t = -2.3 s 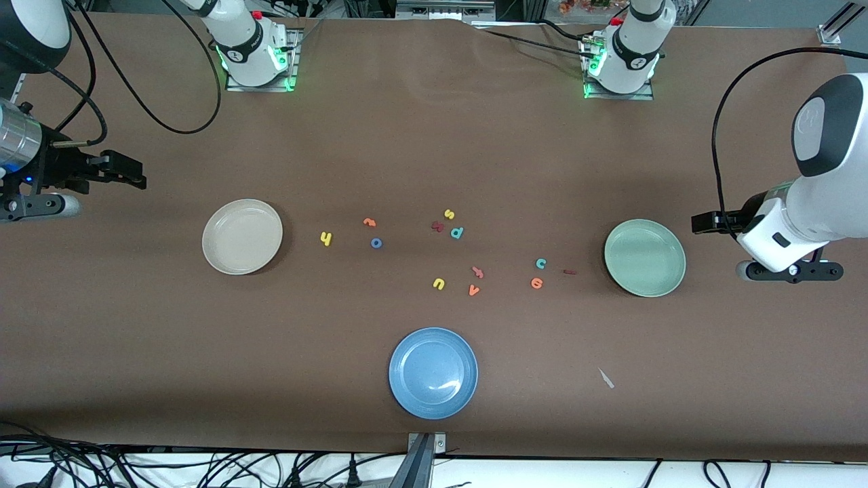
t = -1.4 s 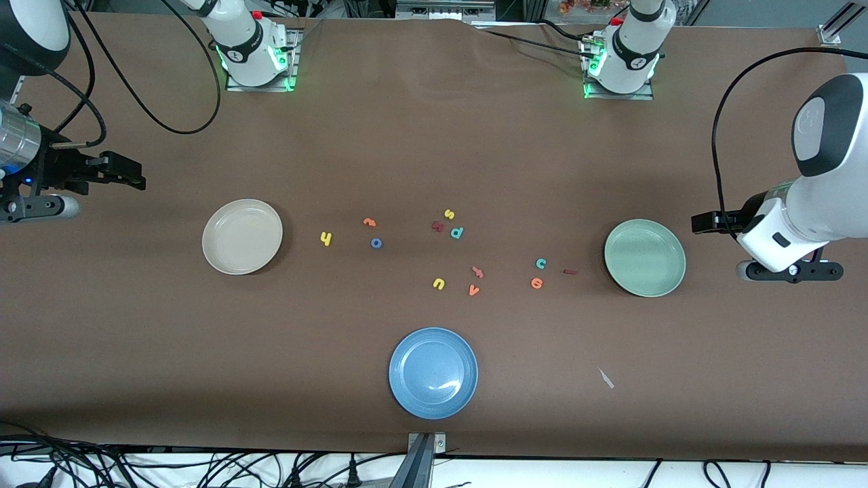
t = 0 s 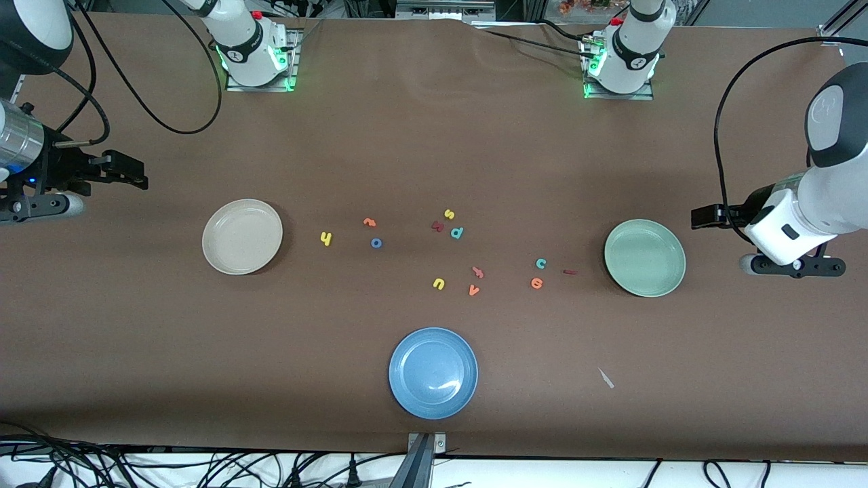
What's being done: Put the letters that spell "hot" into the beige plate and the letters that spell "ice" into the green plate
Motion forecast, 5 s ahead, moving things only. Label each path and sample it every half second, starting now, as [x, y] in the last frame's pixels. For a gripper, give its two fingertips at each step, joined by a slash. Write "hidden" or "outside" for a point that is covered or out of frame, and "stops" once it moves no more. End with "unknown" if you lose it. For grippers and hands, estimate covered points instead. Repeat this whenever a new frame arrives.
robot's right gripper: [92, 190]/[144, 184] [91, 190]/[143, 184] [89, 191]/[142, 184] [87, 191]/[139, 184] [87, 192]/[139, 184] [87, 192]/[139, 184] [87, 192]/[139, 184] [77, 192]/[128, 186] [68, 195]/[116, 188] [76, 195]/[124, 189] [80, 195]/[132, 188]

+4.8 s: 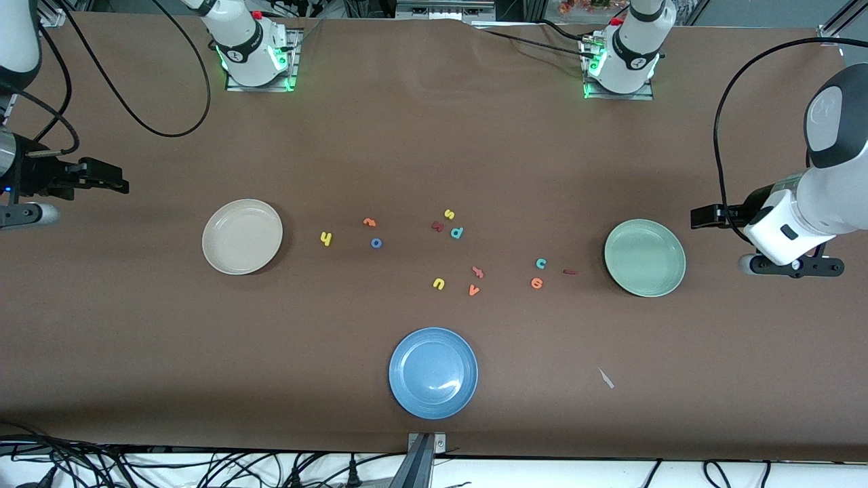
robot's left gripper: [693, 223]/[743, 225] [693, 223]/[743, 225] [693, 223]/[743, 225] [693, 223]/[743, 225] [693, 223]/[743, 225] [693, 223]/[743, 225] [686, 229]/[735, 230] [675, 244]/[719, 244] [659, 244]/[701, 245] [625, 254]/[665, 249] [580, 282]/[612, 267]
robot's right gripper: [76, 195]/[126, 188] [80, 195]/[131, 188] [80, 194]/[131, 188] [80, 194]/[131, 188] [78, 194]/[130, 188] [78, 194]/[130, 188] [78, 194]/[129, 188] [92, 199]/[142, 192] [111, 207]/[159, 197] [163, 214]/[209, 213] [237, 236]/[277, 241]

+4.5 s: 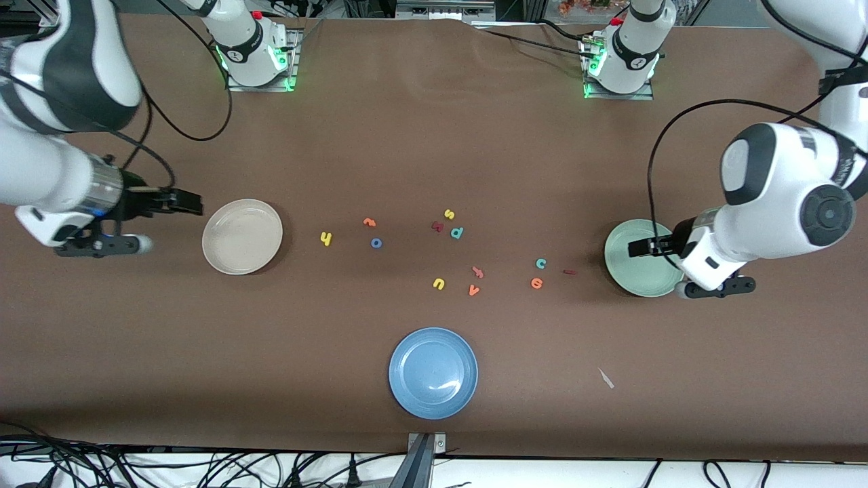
yellow letter h: [325, 239] [325, 239] [325, 239] [325, 239] hidden [325, 239] [325, 239] [325, 239] [322, 239] [316, 241] [259, 242]
dark red letter i: [568, 271] [568, 271] [568, 271] hidden hidden hidden hidden hidden hidden hidden [655, 249]
robot's left gripper: [630, 252]/[670, 248] [582, 279]/[615, 265] [563, 286]/[589, 270] [558, 281]/[579, 267] [558, 279]/[572, 269] [563, 275]/[566, 274] [627, 255]/[630, 255] [660, 246]/[663, 246] [646, 253]/[674, 255] [589, 252]/[626, 248] [532, 270]/[564, 259]
robot's right gripper: [154, 212]/[200, 210] [231, 235]/[272, 240] [277, 242]/[312, 253] [297, 239]/[327, 255] [311, 231]/[342, 244] [311, 232]/[342, 243] [315, 232]/[343, 241] [318, 233]/[339, 240] [322, 235]/[334, 238] [320, 237]/[328, 239] [252, 238]/[262, 239]

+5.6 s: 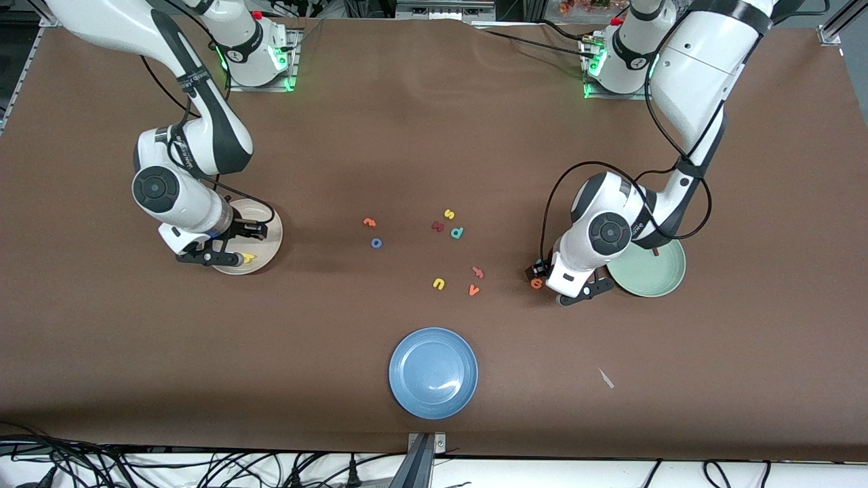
orange letter t: [369, 222] [369, 222] [369, 222] [369, 222] [369, 222] [369, 222] [363, 225] hidden hidden [231, 239] [225, 239]
teal letter c: [540, 263] hidden hidden hidden [550, 236] stops
robot's left gripper: [532, 275]/[560, 264] [530, 272]/[550, 263] [532, 273]/[547, 267] [539, 271]/[539, 271] [541, 268]/[551, 264] [540, 278]/[558, 269] [528, 289]/[545, 277] [524, 290]/[543, 276] [526, 288]/[540, 277] [529, 286]/[538, 279] [541, 281]/[549, 276]
robot's right gripper: [235, 235]/[260, 237] [296, 230]/[319, 236] [345, 218]/[366, 227] [358, 216]/[378, 226] [362, 216]/[381, 225] [363, 218]/[378, 225] [365, 220]/[376, 225] [326, 228]/[338, 232] [253, 238]/[267, 239] [231, 236]/[259, 238] [309, 229]/[335, 235]

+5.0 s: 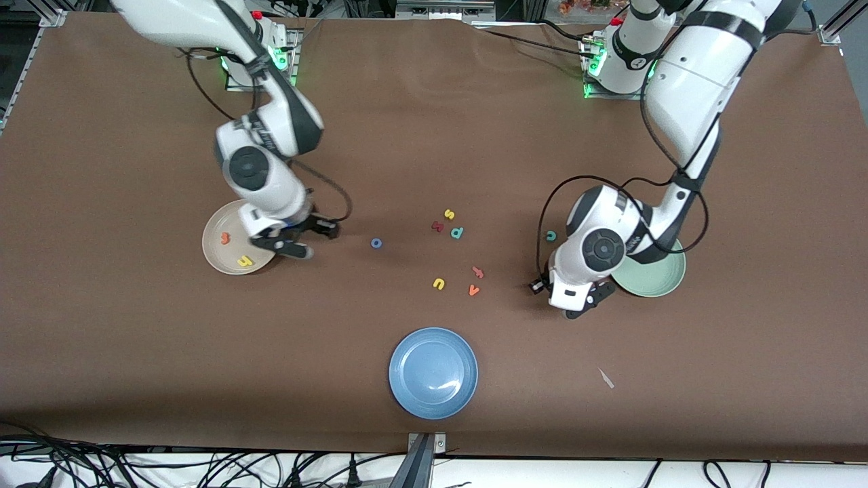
blue letter o: [376, 243] hidden hidden hidden hidden hidden hidden hidden hidden hidden [263, 239]
robot's left gripper: [539, 282]/[547, 277] [626, 250]/[637, 247] [633, 248]/[643, 247] [619, 252]/[651, 250] [572, 249]/[606, 239] [539, 235]/[571, 227] [534, 232]/[562, 224] [538, 231]/[553, 226] stops
robot's right gripper: [305, 229]/[331, 236] [346, 236]/[370, 245] [357, 241]/[380, 251] [362, 242]/[384, 252] [366, 243]/[384, 251] [370, 246]/[379, 250] [354, 253]/[363, 257] [295, 256]/[305, 258] [239, 235]/[251, 236] [223, 231]/[258, 235] [182, 202]/[226, 210]

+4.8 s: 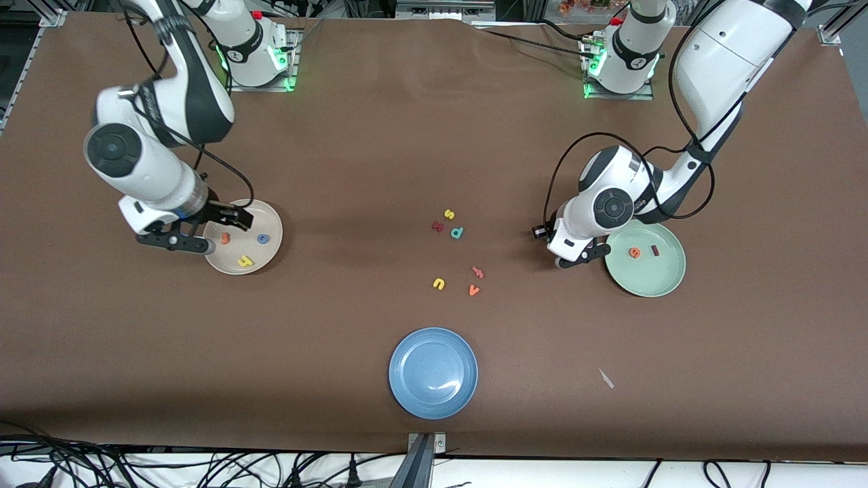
robot's left gripper: [541, 231]/[551, 228] [542, 237]/[553, 234] [544, 239]/[552, 236] [591, 232]/[601, 230] [637, 240]/[647, 240] [628, 241]/[658, 239] [693, 225]/[740, 224] [712, 216]/[764, 217] [718, 216]/[772, 217] [713, 224]/[763, 224] [698, 228]/[747, 227]
robot's right gripper: [203, 220]/[243, 226] [145, 179]/[195, 185] [93, 156]/[145, 159] [101, 156]/[153, 158] [100, 168]/[151, 170] [90, 181]/[143, 178] [92, 187]/[146, 182] stops

